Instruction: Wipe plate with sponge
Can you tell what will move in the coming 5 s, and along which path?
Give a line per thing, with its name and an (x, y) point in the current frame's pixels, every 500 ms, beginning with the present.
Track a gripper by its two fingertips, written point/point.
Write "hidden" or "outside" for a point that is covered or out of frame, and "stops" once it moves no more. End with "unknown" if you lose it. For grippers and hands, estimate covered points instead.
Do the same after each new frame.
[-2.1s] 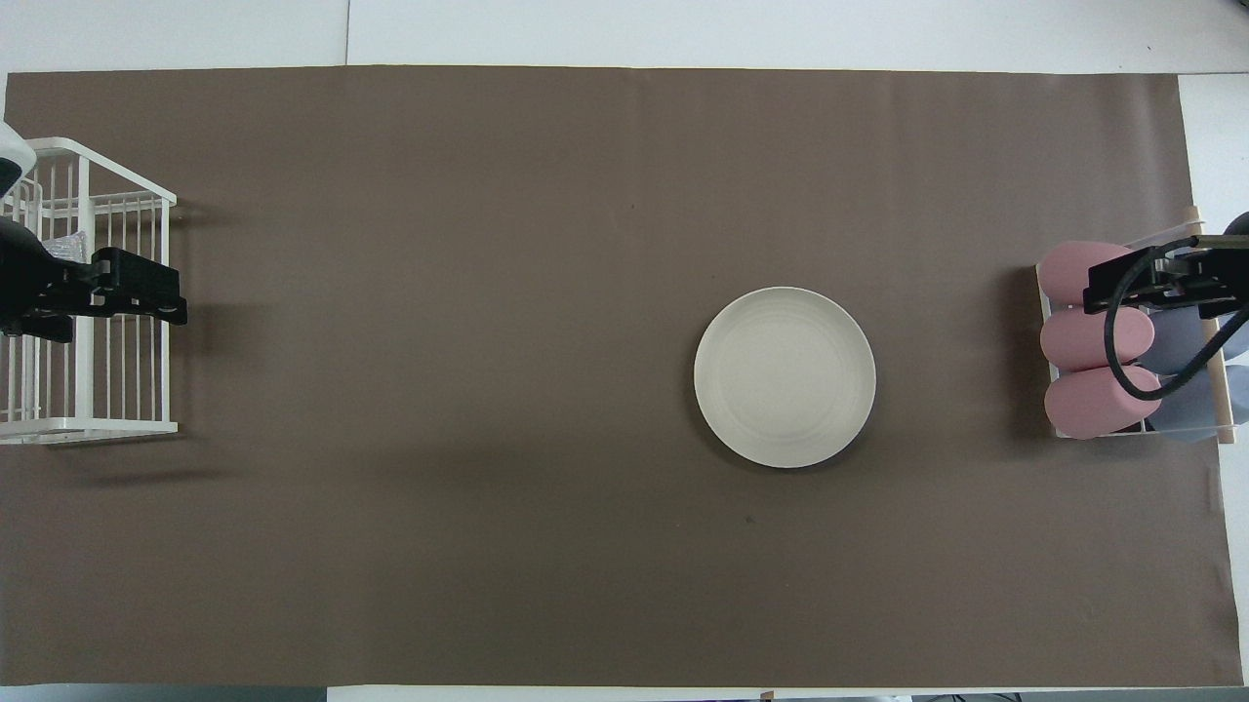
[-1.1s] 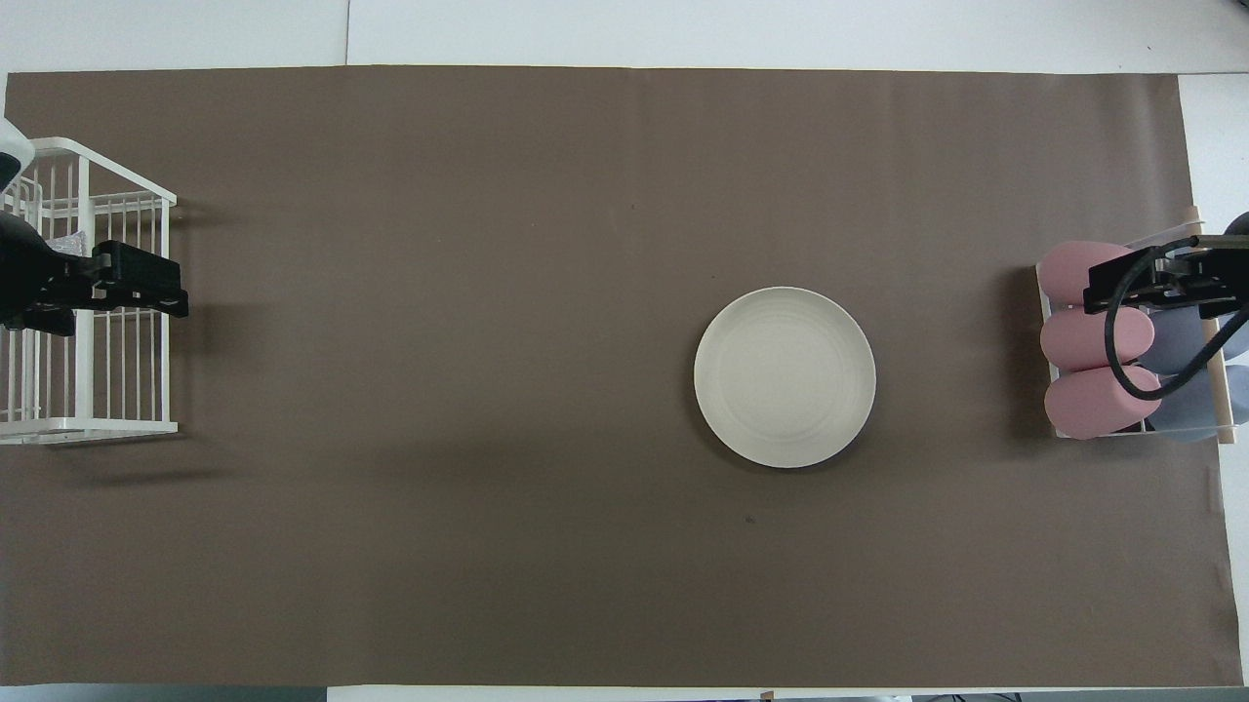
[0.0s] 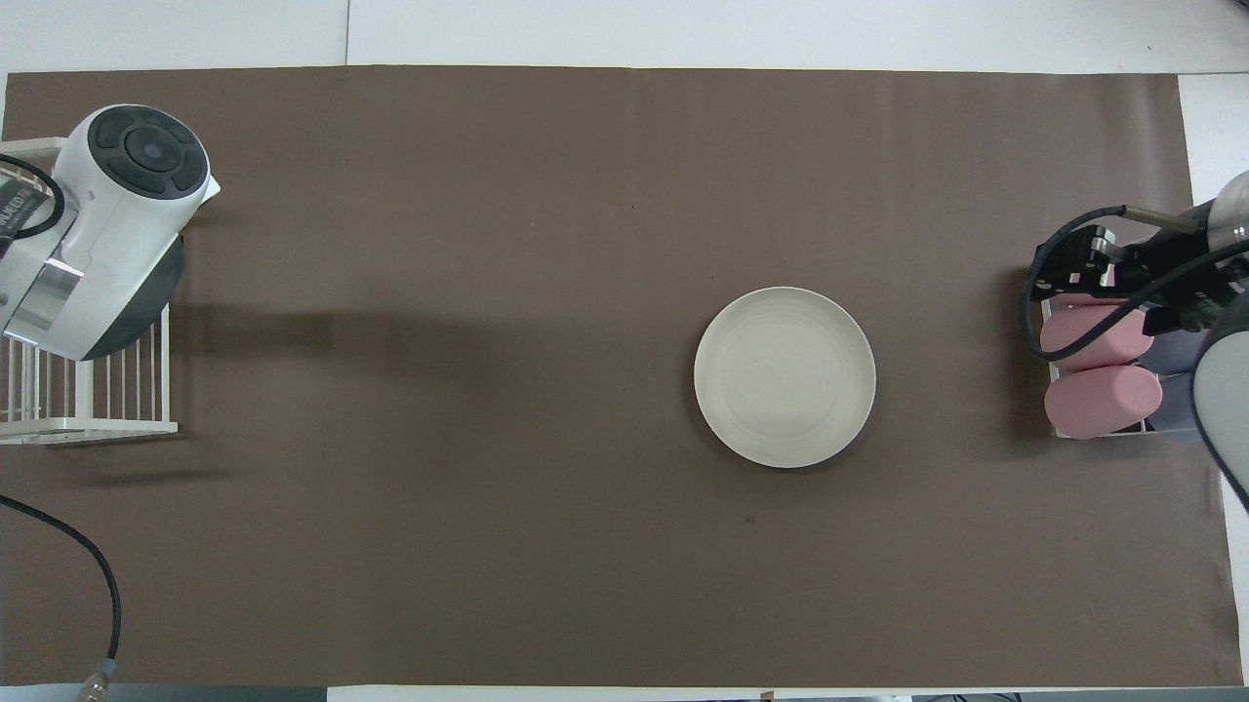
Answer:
silver mesh sponge: hidden hidden hidden hidden hidden (166, 310) (291, 317) (397, 341) (458, 369) (513, 396) (538, 404)
robot's left gripper: (126, 266)/(20, 254) (118, 270)/(16, 257) (76, 269)/(59, 267) (65, 264)/(59, 264) (32, 259)/(26, 258) (160, 287)/(155, 289) (276, 293)/(274, 296) (365, 320)/(364, 324) (419, 365)/(420, 367) (501, 390)/(502, 392) (507, 395)/(507, 397)
robot's right gripper: (1139, 321)/(1033, 290) (1068, 340)/(970, 289) (1003, 364)/(912, 303) (985, 372)/(898, 307) (958, 385)/(881, 308) (908, 402)/(851, 309) (875, 410)/(823, 314) (825, 383)/(782, 287) (703, 419)/(665, 326) (593, 452)/(560, 359) (563, 446)/(534, 361)

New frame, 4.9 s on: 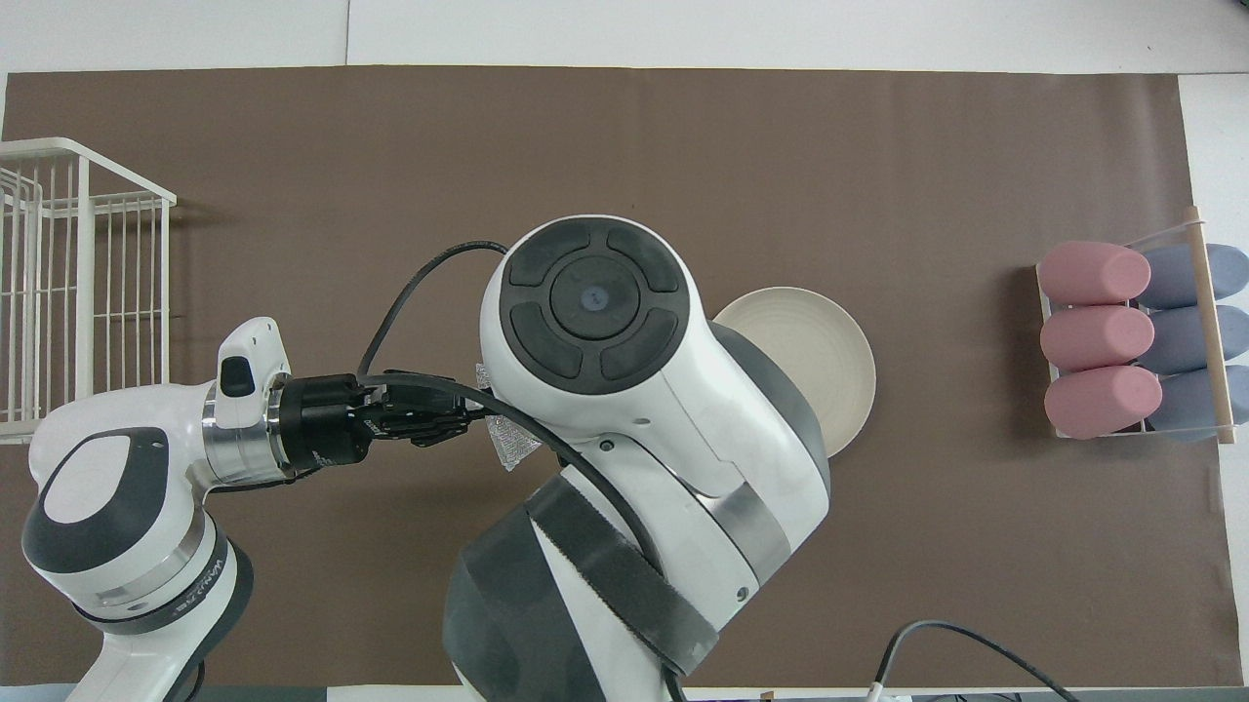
silver mesh sponge: (539, 404) (537, 404) (539, 406) (544, 403) (564, 398) (676, 393) (749, 409) (748, 424) (781, 415) (808, 404) (773, 417)
robot's left gripper: (509, 396)/(509, 397) (505, 395)/(506, 396) (504, 397)/(505, 399) (504, 398)/(505, 401) (488, 385)/(498, 410) (464, 375)/(479, 411) (415, 370)/(394, 411) (310, 388)/(239, 408) (218, 379)/(121, 390) (207, 375)/(108, 387) (153, 393)/(46, 406)
robot's right gripper: (571, 448)/(540, 362) (561, 449)/(532, 361) (555, 425)/(541, 381) (552, 403)/(548, 392) (578, 398)/(575, 388) (684, 388)/(682, 379) (764, 402)/(761, 394) (764, 417)/(761, 410) (796, 406)/(792, 399) (827, 395)/(822, 389) (779, 410)/(775, 403)

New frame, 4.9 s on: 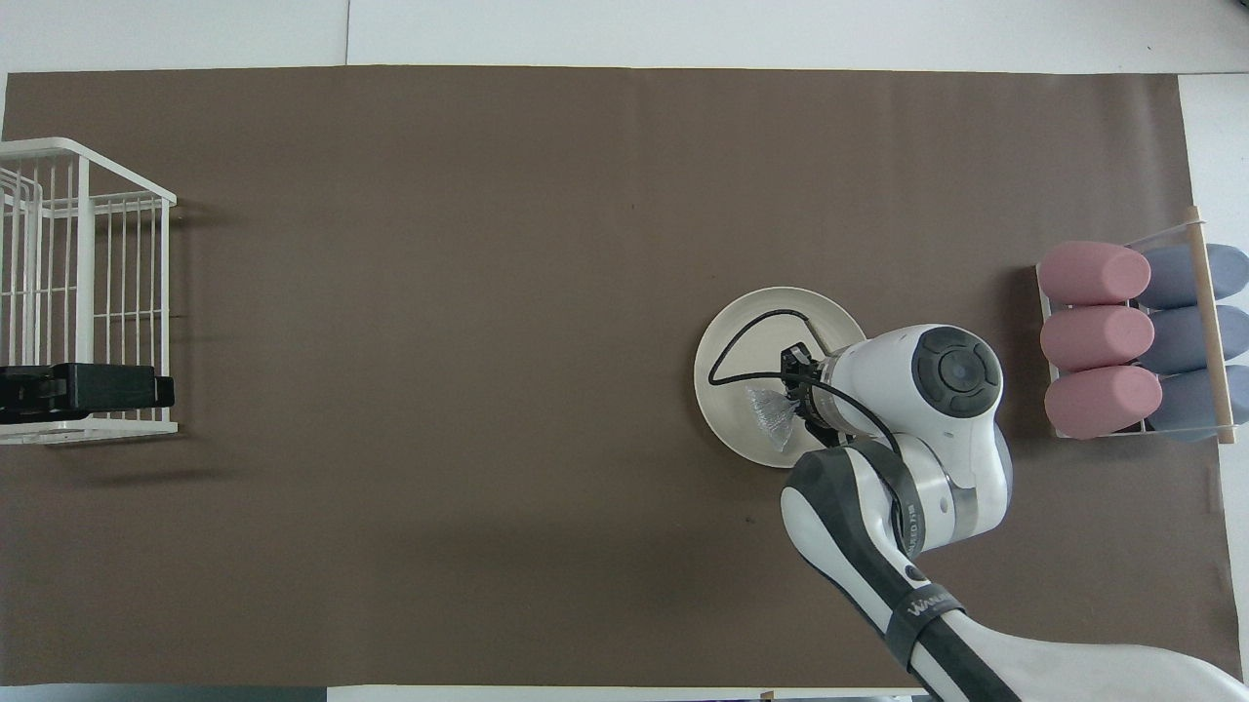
silver mesh sponge: (779, 415) (744, 423) (814, 384) (748, 400) (722, 408) (686, 399) (647, 410) (637, 405) (604, 412) (590, 419) (589, 419)
robot's left gripper: (159, 392)/(52, 404) (150, 394)/(42, 407) (150, 394)/(42, 407) (150, 394)/(42, 407) (150, 394)/(42, 407) (149, 394)/(42, 407) (149, 397)/(41, 410) (163, 408)/(58, 421) (297, 390)/(245, 417) (445, 388)/(418, 415) (522, 390)/(504, 407)
robot's right gripper: (790, 405)/(787, 398) (755, 413)/(751, 406) (825, 375)/(821, 369) (753, 389)/(750, 382) (731, 396)/(729, 388) (696, 391)/(693, 382) (656, 410)/(652, 401) (659, 394)/(656, 383) (621, 413)/(620, 401) (604, 421)/(602, 410) (604, 420)/(603, 409)

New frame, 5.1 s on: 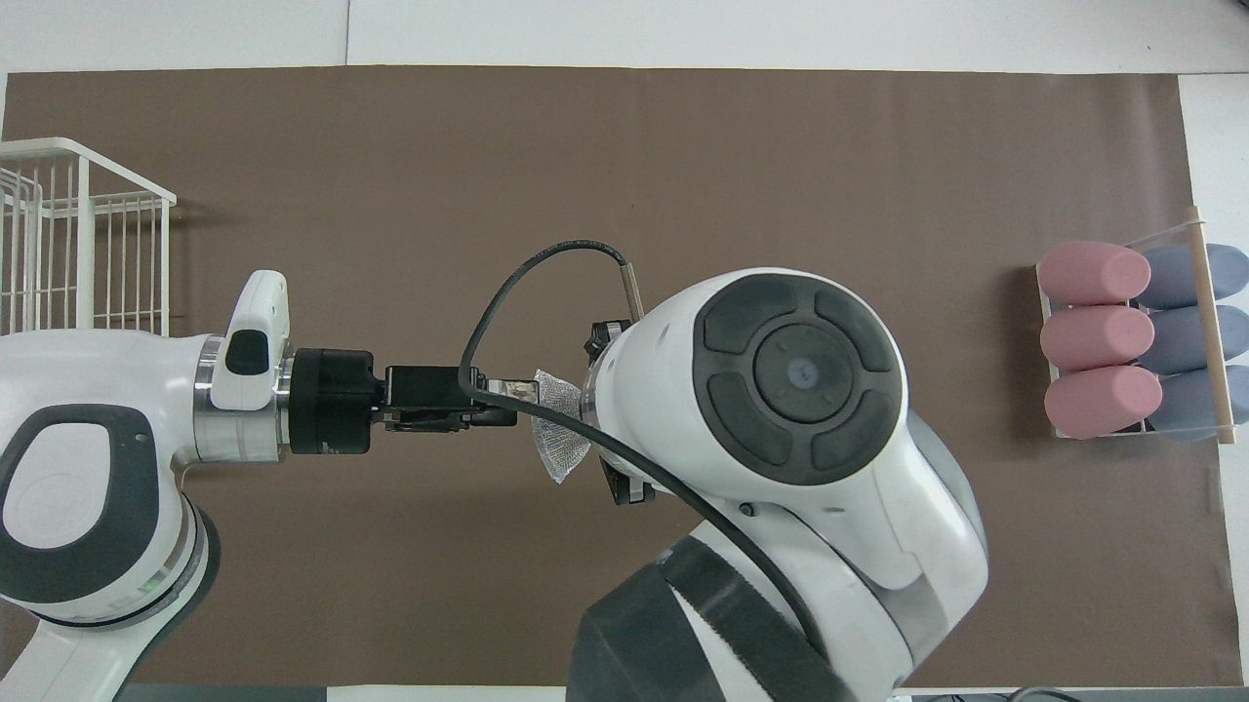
silver mesh sponge: (589, 419) (589, 419) (591, 419) (592, 421) (577, 418) (482, 393) (323, 382) (119, 391) hidden hidden hidden
robot's left gripper: (533, 393)/(514, 410) (558, 409)/(547, 415) (558, 413)/(557, 414) (558, 413)/(557, 413) (545, 404)/(544, 405) (448, 385)/(446, 386) (304, 365)/(301, 366) (114, 367)/(109, 368) (22, 314)/(15, 313) (24, 295)/(19, 295) (48, 305)/(44, 304)
robot's right gripper: (604, 420)/(603, 409) (605, 420)/(603, 408) (606, 418)/(605, 407) (613, 423)/(607, 394) (674, 424)/(643, 327) (863, 360)/(791, 290) (1019, 310)/(923, 275) (1116, 311)/(1014, 291) (1148, 321)/(1043, 305) (1200, 319)/(1095, 304) (1198, 319)/(1093, 304)

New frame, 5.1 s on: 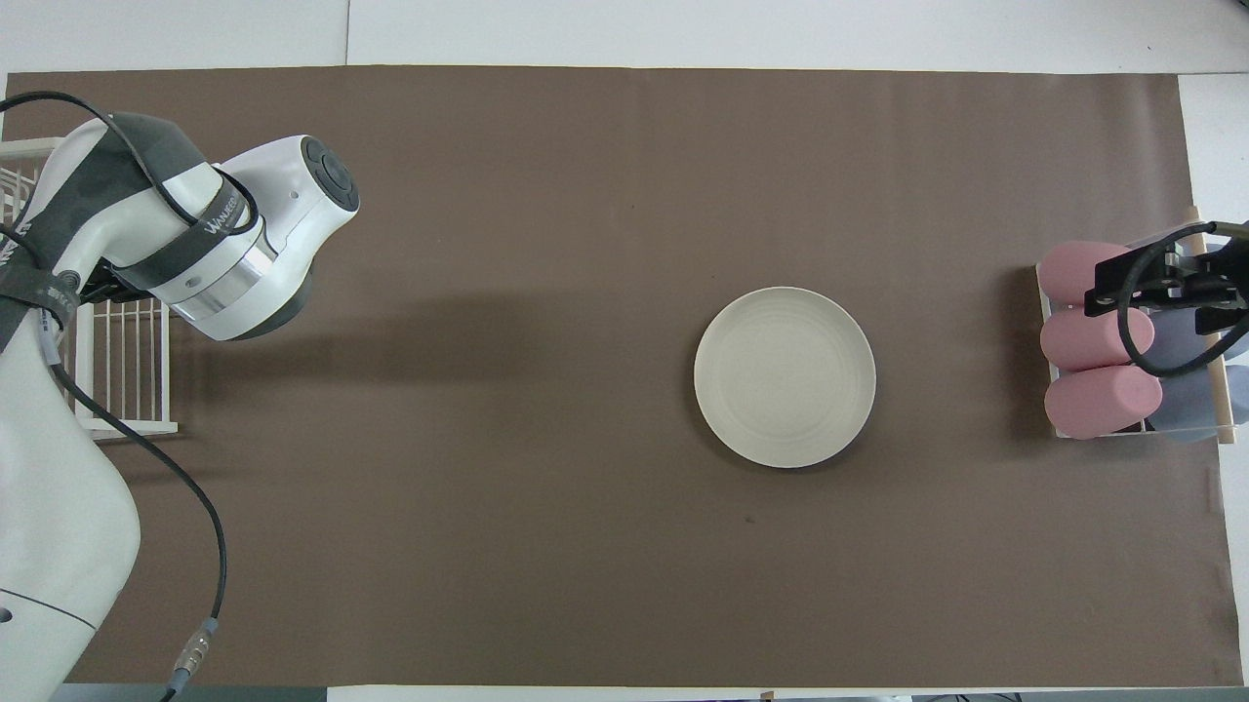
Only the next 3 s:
robot's left gripper: (53, 303)/(48, 303) (71, 298)/(67, 298) (94, 296)/(51, 297) (151, 290)/(56, 297) (148, 275)/(34, 305) (97, 290)/outside (173, 324)/(67, 348)

